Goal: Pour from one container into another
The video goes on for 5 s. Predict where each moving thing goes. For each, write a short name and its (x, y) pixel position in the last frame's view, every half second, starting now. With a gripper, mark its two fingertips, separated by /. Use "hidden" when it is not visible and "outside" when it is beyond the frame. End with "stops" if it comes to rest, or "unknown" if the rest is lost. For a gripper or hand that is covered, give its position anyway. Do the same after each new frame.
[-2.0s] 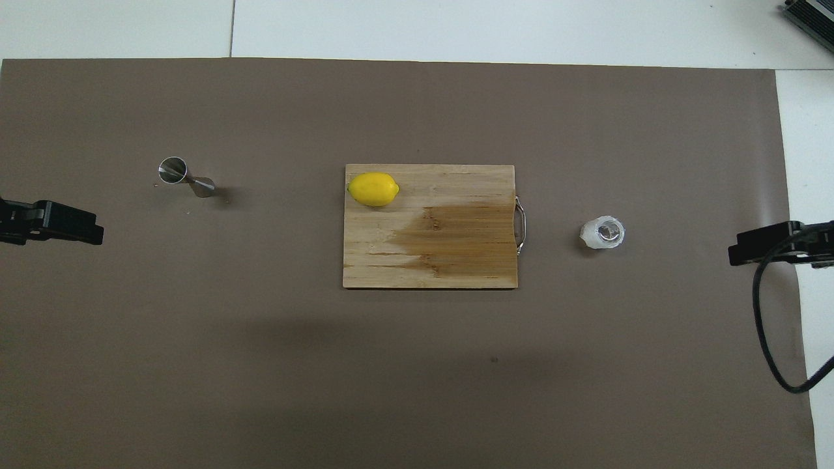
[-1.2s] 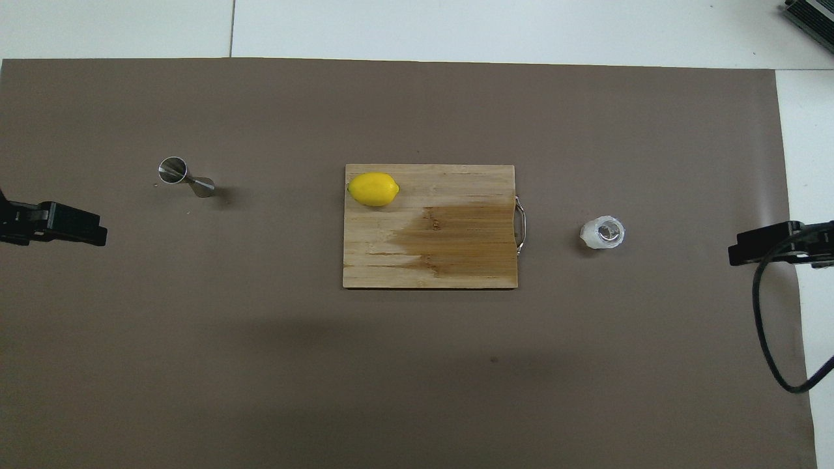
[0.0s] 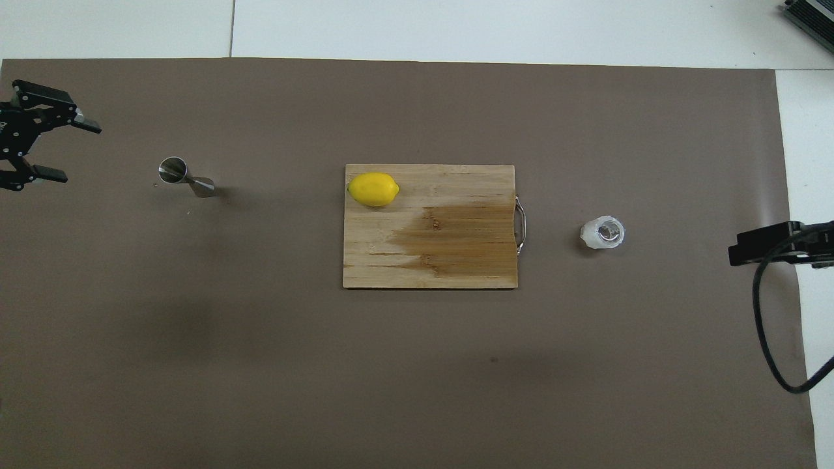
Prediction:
steel jigger: (186, 177) (186, 177) (186, 177) (186, 177) (186, 177) (186, 176) (184, 170) (194, 153) (280, 157) (374, 178) (412, 201)
robot's left gripper: (92, 127)/(62, 174) (108, 114)/(101, 166) (139, 141)/(143, 188) (165, 163)/(175, 207) (180, 164)/(194, 205) (186, 164)/(199, 197) (188, 167)/(192, 177) (197, 146)/(202, 158) (292, 149)/(298, 161) (377, 172)/(385, 183) (411, 196)/(419, 205)

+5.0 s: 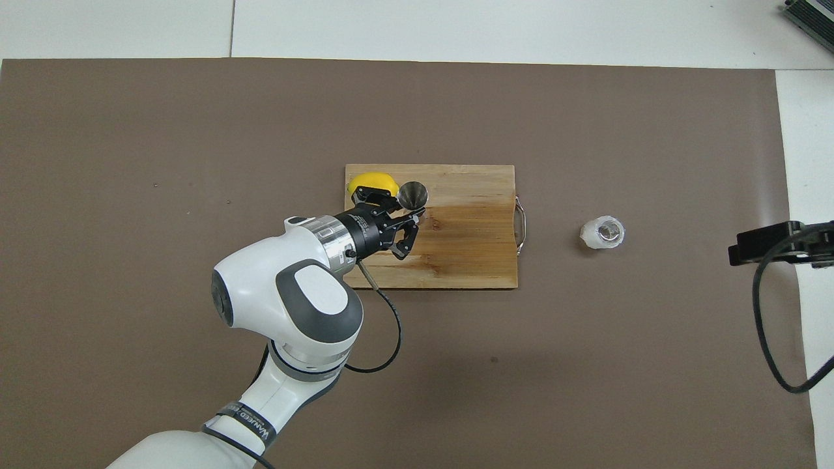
steel jigger: (413, 202) (430, 206) (435, 210) (434, 218) stops
robot's left gripper: (412, 197)/(420, 206) (427, 201)/(434, 210) (430, 206)/(438, 214) (424, 198)/(447, 226) (419, 186)/(447, 226) (404, 180)/(430, 224) (384, 155)/(409, 204) (352, 135)/(353, 192) (265, 109)/(259, 171) (224, 114)/(202, 172) (188, 157)/(130, 184)
robot's right gripper: (814, 258)/(736, 256) (814, 258)/(736, 256) (813, 261)/(736, 259) (809, 264)/(732, 262) (806, 263)/(731, 269) (807, 239)/(750, 277) (787, 218)/(760, 276) (731, 213)/(723, 272) (672, 212)/(672, 262) (634, 220)/(636, 266) (621, 214)/(620, 258)

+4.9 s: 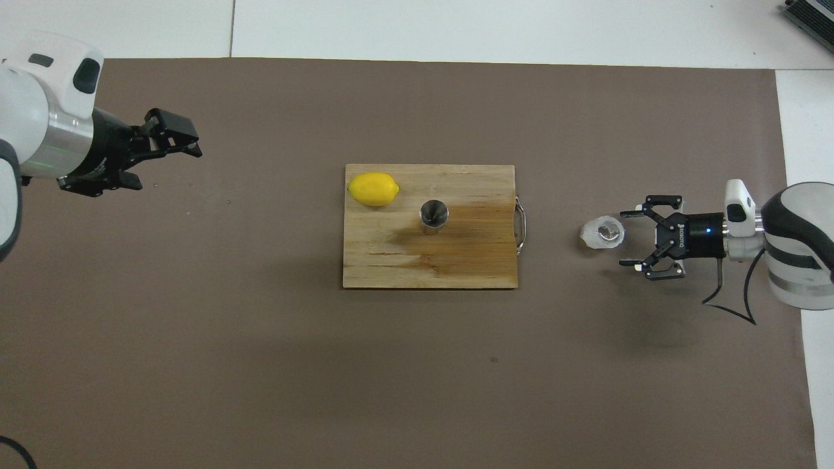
small clear glass: (602, 233) (602, 233) (602, 233) (592, 232) (577, 217) (544, 204) (512, 204) (488, 203) (467, 206) (459, 209) (456, 210)
robot's left gripper: (192, 149)/(137, 180) (137, 187)/(65, 197) (137, 198)/(64, 207) (99, 224)/(24, 225) (81, 220)/(5, 221) (87, 227)/(13, 228) stops
robot's right gripper: (621, 215)/(621, 260) (599, 211)/(598, 255) (594, 217)/(593, 253) (583, 219)/(582, 243) (568, 206)/(567, 230) (536, 194)/(533, 219) (501, 194)/(498, 220) (481, 191)/(478, 219) (467, 196)/(464, 223) (466, 196)/(463, 224) (461, 197)/(457, 225)

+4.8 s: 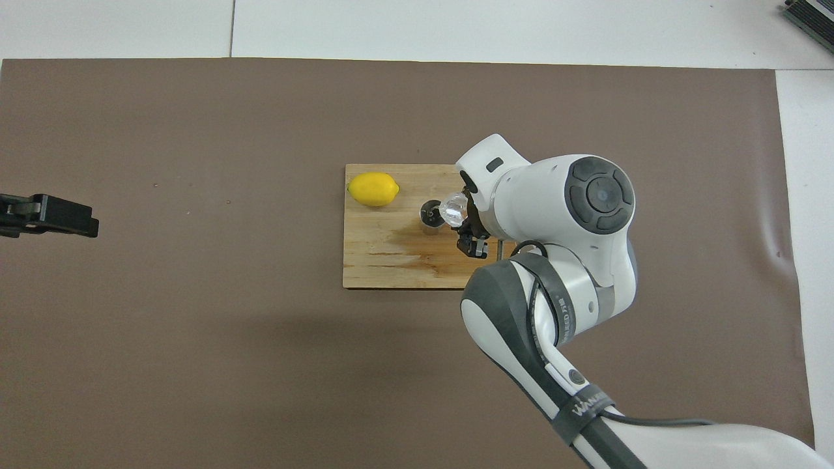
small clear glass: (456, 210) (457, 211) (459, 210) (466, 201) (481, 184) (520, 178) (576, 199) (606, 227) (600, 242) stops
robot's right gripper: (461, 196)/(458, 224) (462, 196)/(458, 224) (464, 196)/(461, 224) (467, 191)/(463, 219) (479, 174)/(474, 202) (515, 162)/(510, 190) (575, 184)/(573, 212) (595, 213)/(594, 239) (590, 230)/(589, 254) (603, 211)/(601, 256) (616, 204)/(611, 254)

